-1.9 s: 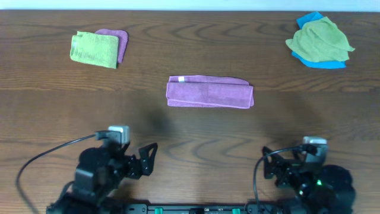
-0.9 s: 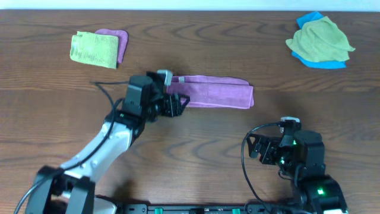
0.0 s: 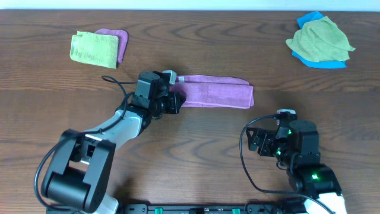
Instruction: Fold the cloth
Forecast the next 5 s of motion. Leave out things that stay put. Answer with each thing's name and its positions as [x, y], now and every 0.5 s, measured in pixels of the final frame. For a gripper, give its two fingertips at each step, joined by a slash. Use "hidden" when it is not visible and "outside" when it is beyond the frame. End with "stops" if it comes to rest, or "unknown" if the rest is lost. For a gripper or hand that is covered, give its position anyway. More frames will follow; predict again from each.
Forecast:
robot's right gripper: [246, 130]/[269, 133] [253, 127]/[280, 129] [251, 126]/[274, 130] [247, 115]/[267, 121] [240, 109]/[255, 115] [243, 113]/[257, 120] [245, 104]/[258, 110] [250, 99]/[261, 106] [244, 95]/[253, 103] [238, 96]/[246, 104] [238, 96]/[245, 104]

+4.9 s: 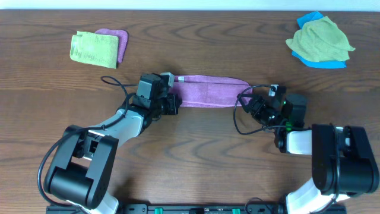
purple cloth with white tag: [210, 92] [210, 92] [210, 92] [210, 92] [210, 91] [208, 90] [204, 89] [200, 89] [196, 90] [191, 91] [188, 91]
robot's left gripper: [181, 99]/[182, 99] [184, 91]/[184, 91] [181, 95]/[181, 95] [182, 94]/[182, 94] [182, 94]/[182, 94] [182, 94]/[182, 94] [182, 94]/[182, 94] [182, 94]/[182, 94] [178, 93]/[178, 93] [170, 82]/[170, 82] [158, 74]/[159, 74]
robot's right gripper: [238, 96]/[245, 104] [238, 96]/[245, 104] [237, 96]/[245, 104] [239, 95]/[247, 102] [238, 96]/[246, 103] [244, 96]/[244, 96] [222, 81]/[222, 81] [206, 88]/[206, 88] [196, 95]/[196, 95] [193, 95]/[193, 95] [186, 98]/[186, 98]

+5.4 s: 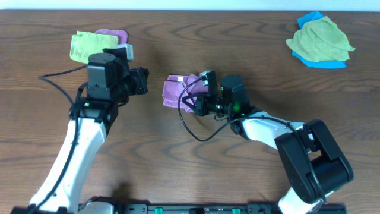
robot's left gripper: [147, 72]/[147, 72] [145, 80]/[145, 80] [142, 84]/[142, 84] [141, 87]/[142, 87] [141, 89]/[142, 88] [144, 98]/[144, 98] [141, 103]/[146, 103] [118, 124]/[143, 130] [118, 142]/[145, 152] [112, 142]/[143, 153] [113, 141]/[144, 151]
robot's right gripper: [183, 100]/[183, 100] [180, 91]/[180, 91] [176, 94]/[176, 94] [171, 92]/[171, 92] [161, 97]/[173, 95] [159, 82]/[177, 79] [207, 72]/[230, 73] [242, 127]/[276, 118] [296, 173]/[329, 168] [295, 173]/[334, 183] [281, 170]/[318, 173]

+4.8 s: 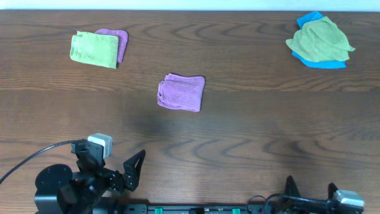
purple cloth with white tag: [181, 93] [181, 93] [181, 93] [181, 93] [181, 93] [181, 93] [181, 93] [181, 93] [188, 90] stops
robot's left gripper: [113, 142]/[144, 152] [117, 139]/[145, 147] [122, 132]/[148, 135] [139, 119]/[158, 117] [144, 112]/[162, 108] [153, 109]/[168, 104] [155, 108]/[169, 103] [159, 106]/[171, 101] [169, 106]/[180, 101] [170, 104]/[179, 99] [171, 99]/[179, 94]
robot's right gripper: [286, 176]/[324, 184] [275, 155]/[308, 158] [278, 147]/[304, 156] [275, 151]/[297, 163] [274, 152]/[296, 164] [274, 152]/[296, 164] [274, 152]/[296, 164] [274, 152]/[296, 164] [273, 152]/[295, 163] [272, 152]/[293, 163] [270, 152]/[292, 162]

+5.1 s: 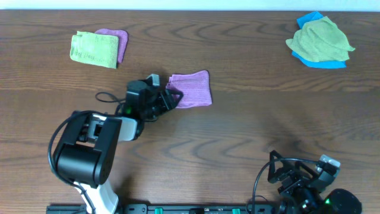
purple cloth with white tag: [190, 90] [193, 90] [191, 81] [172, 67] [154, 53] [131, 43] [108, 32] [103, 30] [109, 35] [108, 45] [102, 45]
robot's left gripper: [175, 99]/[184, 94] [183, 100]/[183, 100] [181, 86]/[182, 86] [179, 70]/[180, 70] [151, 54]/[151, 54] [123, 45]/[123, 45] [102, 39]/[103, 39] [102, 31]/[103, 31] [106, 40]/[106, 40] [98, 51]/[98, 51] [85, 49]/[86, 49]
robot's right gripper: [270, 152]/[292, 162] [270, 152]/[292, 162] [270, 152]/[292, 162] [271, 151]/[293, 161] [274, 150]/[296, 160] [275, 149]/[297, 159] [275, 149]/[297, 159] [276, 147]/[299, 156] stops

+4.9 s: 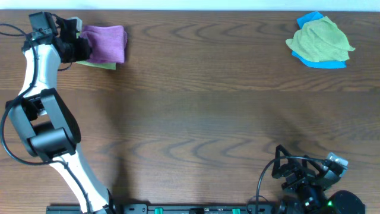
robot's left gripper: [89, 50]/[89, 50] [74, 46]/[87, 44] [68, 53]/[90, 45] [33, 35]/[64, 25] [51, 79]/[85, 71] [87, 138]/[119, 134] [96, 160]/[125, 152] [80, 136]/[115, 134] [64, 131]/[110, 142] [82, 123]/[117, 131] [95, 124]/[126, 133]
robot's right gripper: [276, 147]/[299, 156] [276, 147]/[299, 156] [277, 146]/[299, 156] [286, 141]/[310, 153] stops

